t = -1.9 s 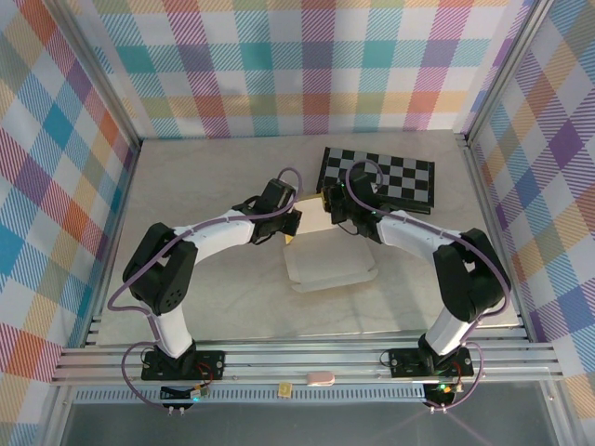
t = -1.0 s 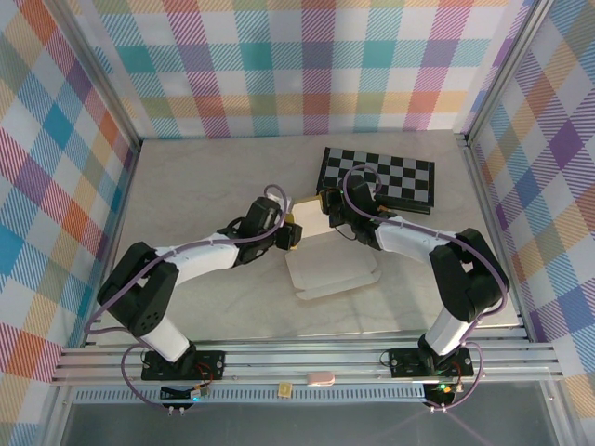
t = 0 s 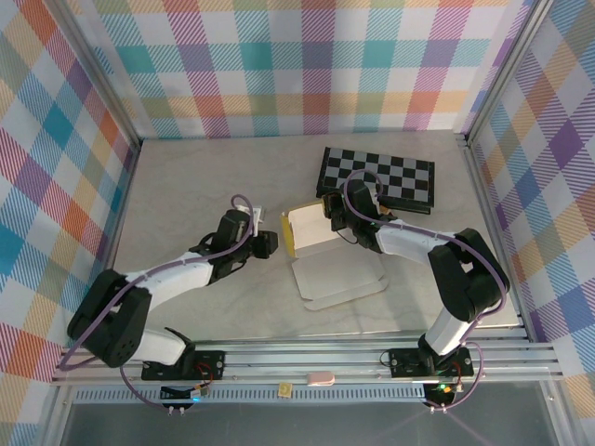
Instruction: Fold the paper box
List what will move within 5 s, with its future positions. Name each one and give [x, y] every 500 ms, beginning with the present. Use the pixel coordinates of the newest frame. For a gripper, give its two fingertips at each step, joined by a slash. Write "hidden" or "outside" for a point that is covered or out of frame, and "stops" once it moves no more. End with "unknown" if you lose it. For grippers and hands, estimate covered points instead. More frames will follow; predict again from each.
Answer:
yellow and white paper box: [331, 248] [332, 246] [333, 241] [334, 240] [332, 239] [328, 234] [321, 223] [315, 213] [310, 214] [306, 218] [307, 219]
robot's left gripper: [268, 237]/[275, 237] [282, 234]/[292, 236] [281, 230]/[291, 232] [285, 229]/[293, 231] [285, 226]/[285, 226] [282, 223]/[287, 223] [281, 223]/[282, 223] [272, 212]/[273, 212] [256, 197]/[257, 197] [257, 208]/[258, 207] [257, 209]/[258, 209]
robot's right gripper: [325, 200]/[325, 200] [324, 199]/[324, 199] [323, 198]/[323, 198] [320, 201]/[320, 201] [320, 202]/[320, 202] [318, 202]/[318, 202] [316, 202]/[316, 202] [334, 178]/[336, 196] [358, 143]/[369, 162] [340, 149]/[348, 159] [329, 156]/[337, 165]

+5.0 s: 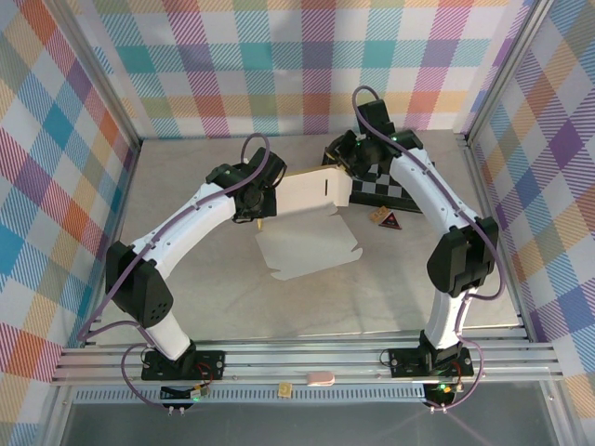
yellow and white paper box: [307, 219] [307, 221] [307, 221] [308, 220] [310, 220] [312, 218] [312, 217] [311, 217] [311, 216] [313, 212] [312, 208]
robot's right gripper: [329, 155]/[338, 164] [325, 166]/[331, 174] [327, 167]/[327, 168] [350, 169]/[356, 182] [349, 204]/[358, 211] [341, 204]/[348, 209] [338, 200]/[344, 204] [331, 205]/[337, 206] [331, 198]/[342, 200] [343, 205]/[348, 208] [361, 189]/[367, 195]

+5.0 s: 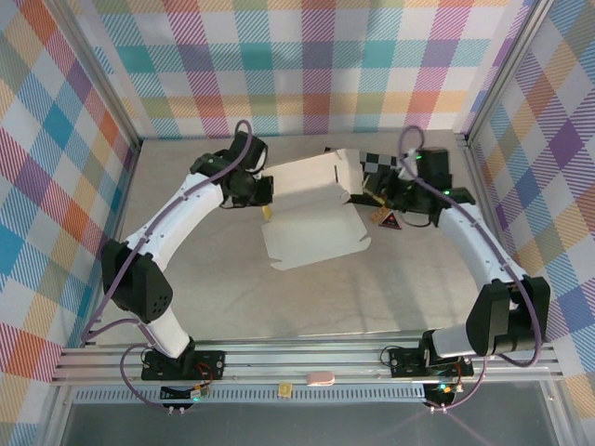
yellow and white paper box: [312, 208] [320, 198] [324, 196] [322, 195] [321, 196] [320, 196] [319, 195] [316, 195] [313, 197] stops
robot's left gripper: [264, 199]/[265, 199] [277, 191]/[278, 191] [286, 189]/[287, 189] [287, 188]/[287, 188] [284, 190]/[285, 190] [284, 189]/[284, 189] [282, 191]/[283, 191] stops
robot's right gripper: [364, 186]/[371, 191] [376, 168]/[380, 173] [372, 163]/[375, 168] [361, 164]/[365, 167] [355, 167]/[363, 169] [348, 166]/[355, 167] [343, 169]/[351, 168] [338, 172]/[347, 170] [338, 175]/[346, 173] stops

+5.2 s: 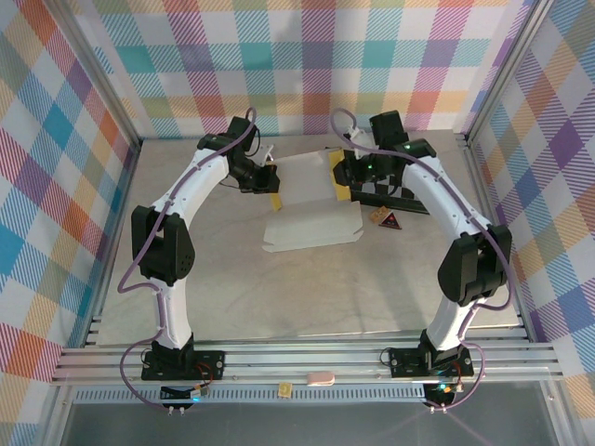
yellow and white paper box: [311, 199] [318, 199] [322, 198] [326, 195] [329, 195] [330, 195] stops
robot's left gripper: [278, 192]/[278, 192] [280, 194]/[280, 194] [282, 194]/[282, 194] [282, 194]/[283, 194] [286, 193]/[287, 193] [288, 192]/[289, 192] stops
robot's right gripper: [335, 177]/[345, 174] [342, 175]/[346, 174] [347, 173]/[347, 173] [345, 171]/[346, 171] [354, 169]/[354, 169] [355, 167]/[357, 167] [352, 165]/[360, 164] [363, 164]/[363, 164] [364, 163]/[364, 163] [351, 157]/[362, 156] [352, 161]/[363, 160]

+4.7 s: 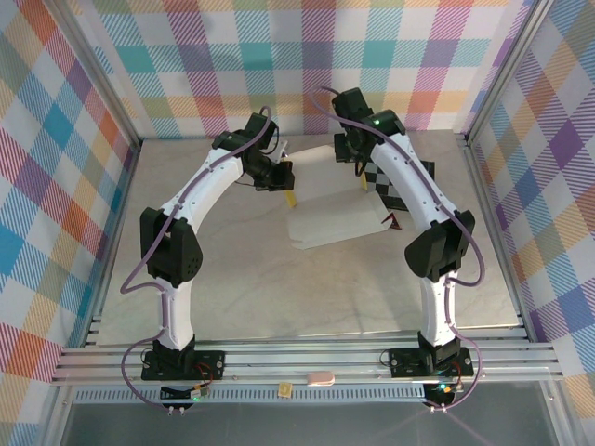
yellow and white paper box: [334, 195] [335, 193] [323, 218] [318, 230] stops
robot's left gripper: [291, 189]/[292, 189] [291, 188]/[292, 188] [288, 202]/[289, 202] [286, 226]/[290, 225] [290, 223]/[290, 223] [288, 223]/[289, 223] [279, 223]/[288, 222] [281, 218]/[290, 217] [286, 217]/[291, 216] [286, 218]/[287, 218] [284, 218]/[285, 218]
robot's right gripper: [346, 153]/[361, 152] [359, 164]/[365, 164] [357, 185]/[357, 185] [354, 212]/[355, 212] [355, 213]/[355, 213] [356, 215]/[356, 215] stops

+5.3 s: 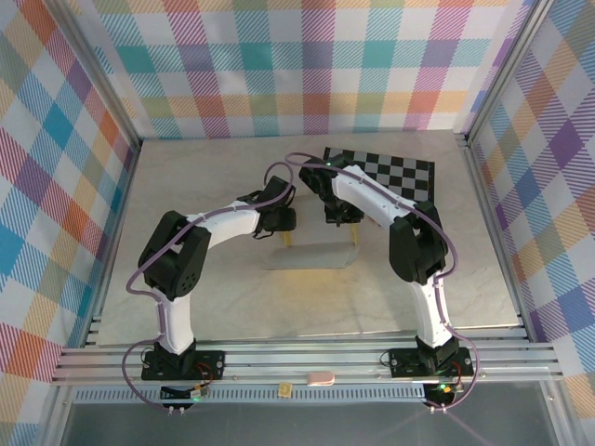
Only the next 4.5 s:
yellow and white paper box: [317, 231] [317, 232] [318, 234] [319, 236] [320, 238] [319, 230] [313, 223] [311, 223] [308, 222] [306, 222]
robot's left gripper: [278, 221]/[289, 221] [284, 225]/[290, 224] [282, 226]/[283, 226] [275, 225]/[287, 224] [266, 211]/[279, 207] [243, 196]/[257, 191] [233, 200]/[247, 196] [229, 202]/[243, 198] [226, 232]/[231, 228] [250, 239]/[254, 235]
robot's right gripper: [355, 219]/[355, 219] [355, 219]/[355, 219] [354, 222]/[354, 222] [356, 224]/[357, 224] [358, 228]/[358, 228] [351, 253]/[351, 253] [328, 258]/[330, 263] [329, 221]/[339, 238] [335, 216]/[350, 222] [330, 215]/[340, 217]

